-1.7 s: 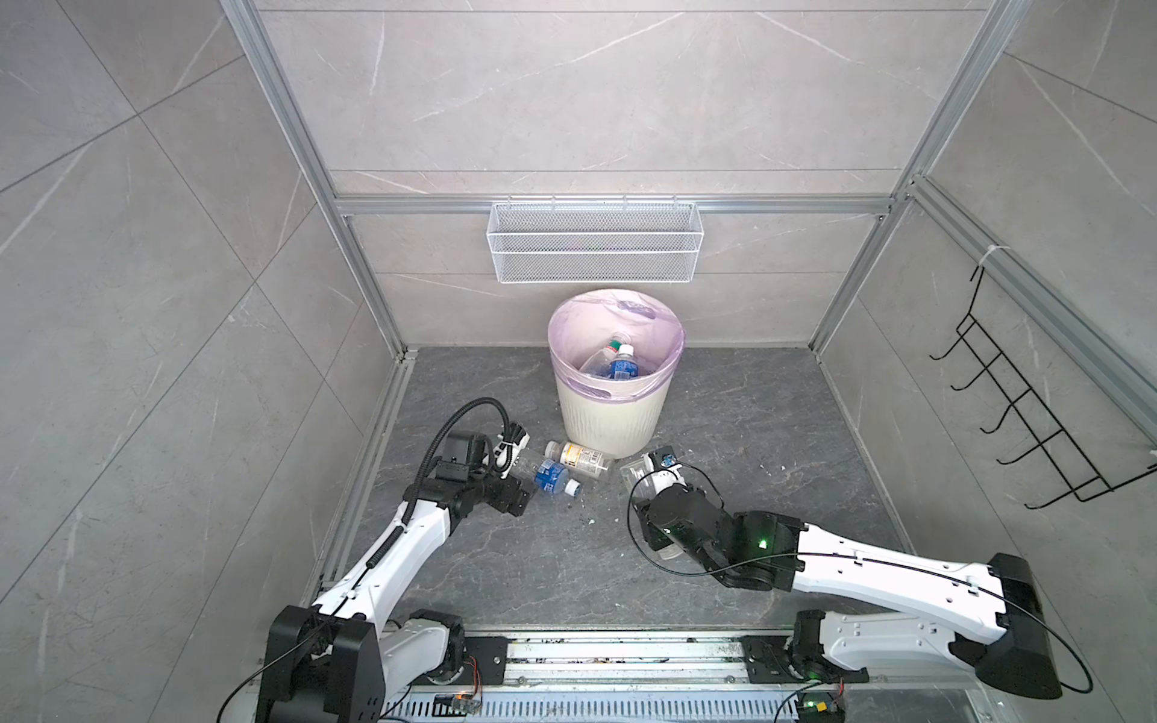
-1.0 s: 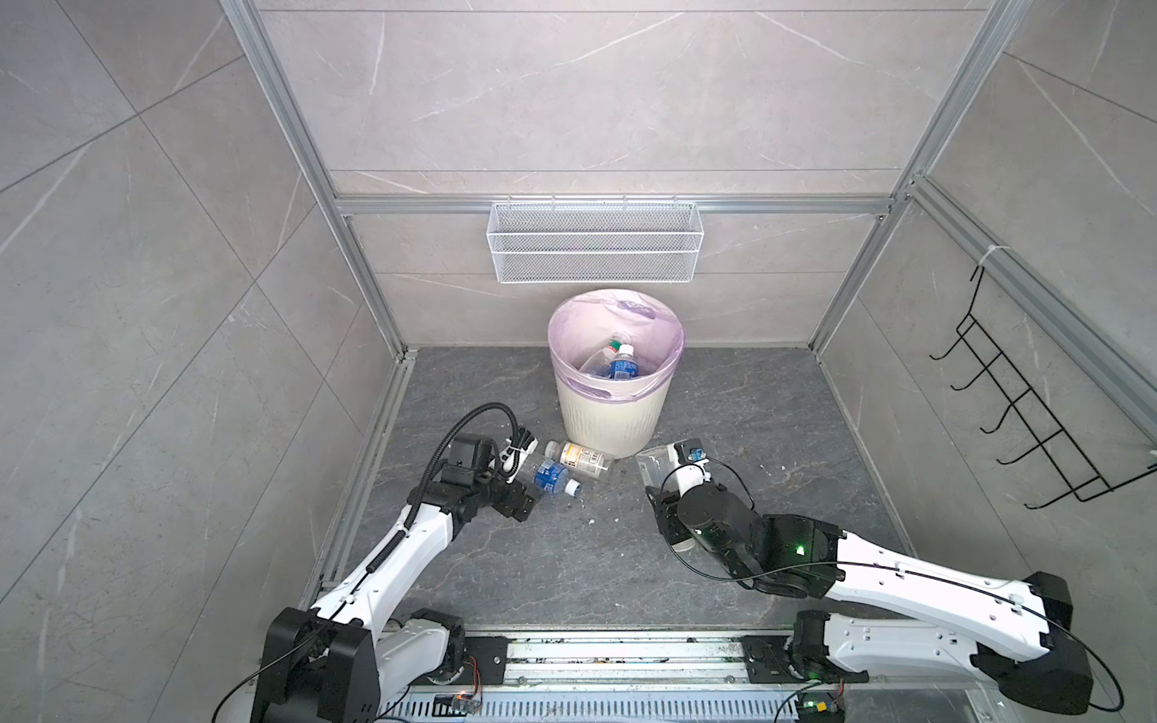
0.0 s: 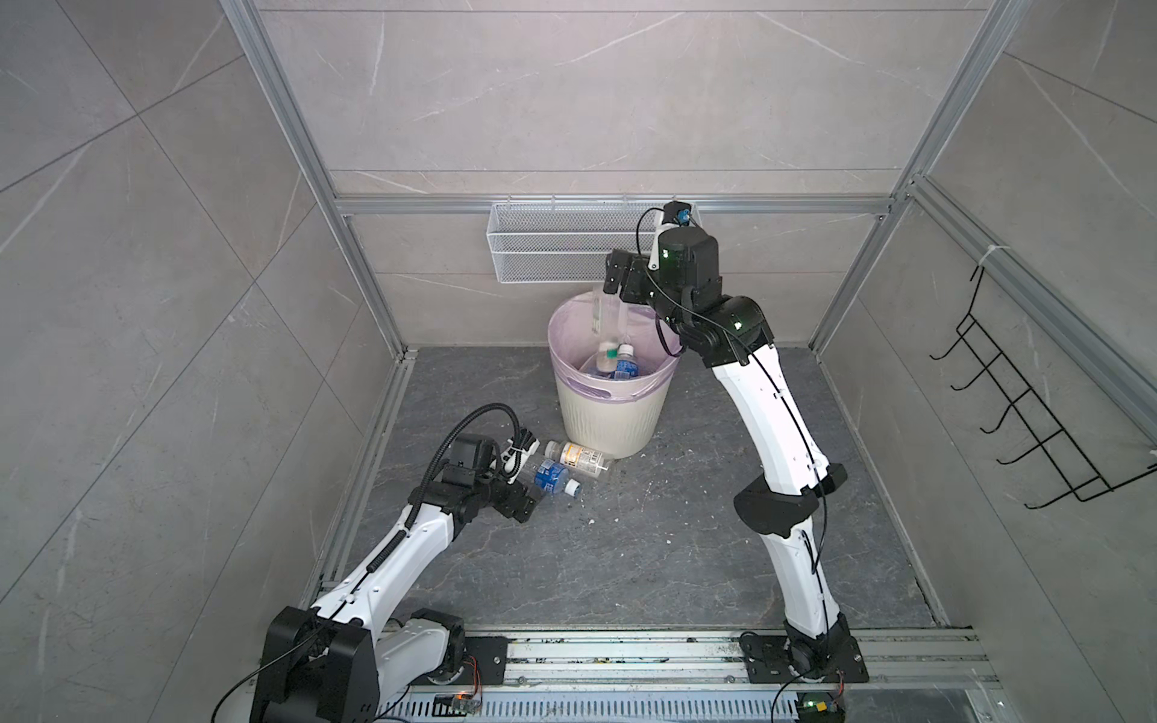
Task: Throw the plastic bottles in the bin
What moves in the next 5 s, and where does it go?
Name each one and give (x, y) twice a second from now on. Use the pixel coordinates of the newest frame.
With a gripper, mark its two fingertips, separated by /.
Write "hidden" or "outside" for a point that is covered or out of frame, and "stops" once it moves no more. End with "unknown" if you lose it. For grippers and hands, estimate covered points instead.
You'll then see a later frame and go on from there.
clear bottle with blue label: (546, 475) (546, 475) (546, 475) (546, 475) (563, 487) (575, 496) (569, 495) (564, 494) (567, 496) (585, 507) (623, 506)
left gripper: (526, 517)/(537, 497) (524, 504)/(534, 481) (524, 490)/(533, 465) (531, 479)/(541, 454) (543, 492)/(557, 470) (549, 500)/(565, 478) (531, 501)/(544, 477) (514, 506)/(524, 480) (511, 514)/(523, 488) (511, 516)/(525, 491) (519, 518)/(532, 493)
right gripper: (606, 282)/(629, 286) (640, 339)/(663, 343) (663, 399)/(687, 401) (643, 461)/(667, 459) (614, 493)/(627, 475) (596, 509)/(605, 486) (570, 510)/(582, 486) (552, 508)/(569, 486) (554, 509)/(575, 490) (572, 517)/(595, 499) (611, 518)/(636, 502)

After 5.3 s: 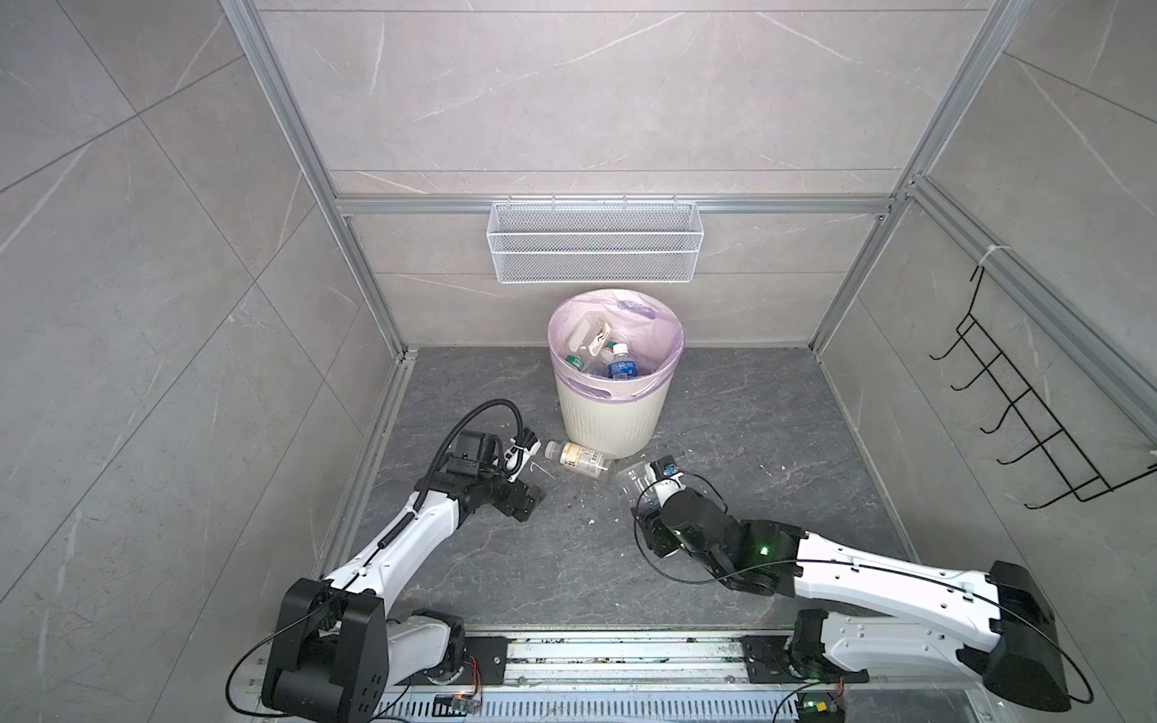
clear bottle with blue label: (649, 499) (658, 452) (625, 352) (637, 365) stops
clear bottle with orange and white label: (578, 457) (578, 457) (578, 457) (578, 457) (580, 460) (584, 464) (588, 468) (594, 480) (603, 489) (593, 491) (560, 484)
left gripper: (526, 519)/(539, 495) (526, 521)/(541, 495) (526, 524)/(541, 499) (528, 514)/(544, 491) (545, 505)/(563, 479) (566, 496)/(584, 462) (571, 501)/(589, 465) (580, 514)/(591, 473) (588, 519)/(599, 479) (579, 518)/(588, 481) (547, 516)/(551, 481)
right gripper: (638, 513)/(665, 501) (642, 468)/(673, 459) (600, 295)/(627, 300) (644, 350)/(668, 354) (698, 412)/(721, 419) (732, 453)/(755, 462) (736, 465)/(759, 474) (739, 470)/(761, 479) (740, 474)/(762, 483) (732, 475)/(754, 484) (714, 471)/(737, 478)

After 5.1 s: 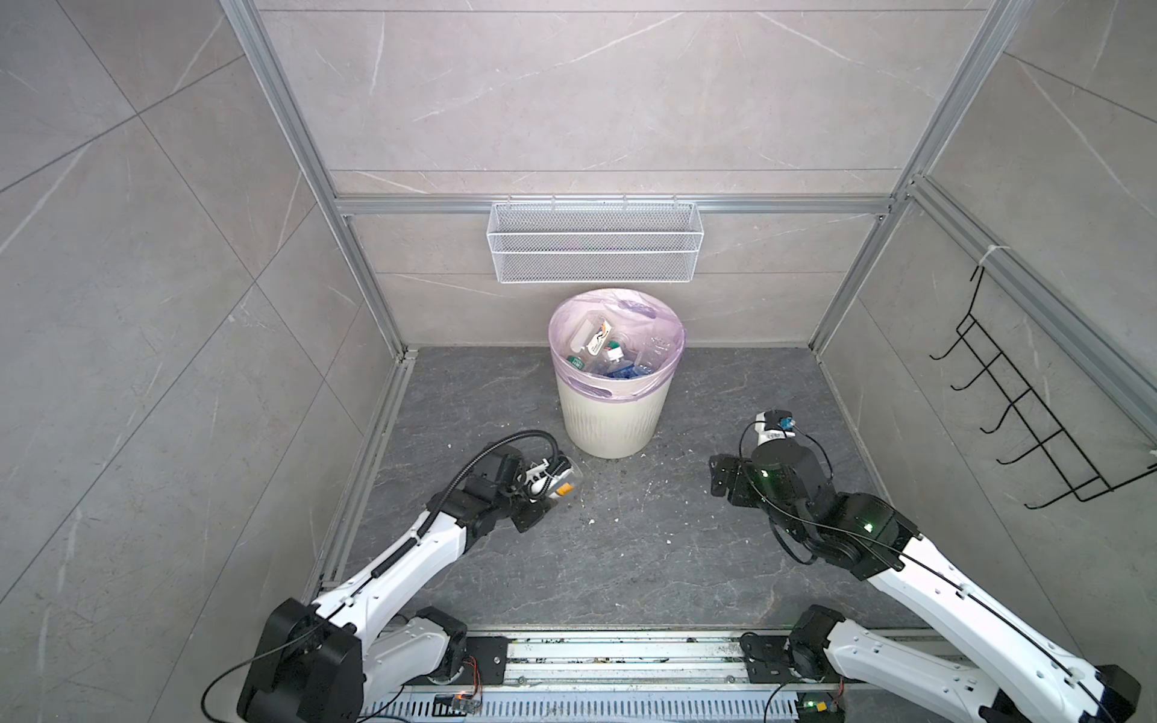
clear bottle with orange and white label: (553, 483) (527, 443) (532, 381) (577, 346) (602, 361) (591, 363) stops
left gripper: (541, 515)/(544, 481) (517, 483)/(518, 446) (523, 423)/(525, 386) (565, 365)/(575, 334) (562, 372)/(575, 346) (495, 414)/(497, 387) (476, 461)/(475, 433) (473, 473)/(472, 446) (475, 477)/(474, 450) stops
right gripper: (711, 470)/(734, 477) (700, 467)/(723, 474) (694, 466)/(718, 474) (697, 469)/(721, 476) (710, 459)/(733, 465) (725, 430)/(745, 434) (742, 435)/(761, 440) (738, 441)/(758, 447) (730, 448)/(750, 454) (721, 457)/(741, 463) (720, 460)/(740, 465)

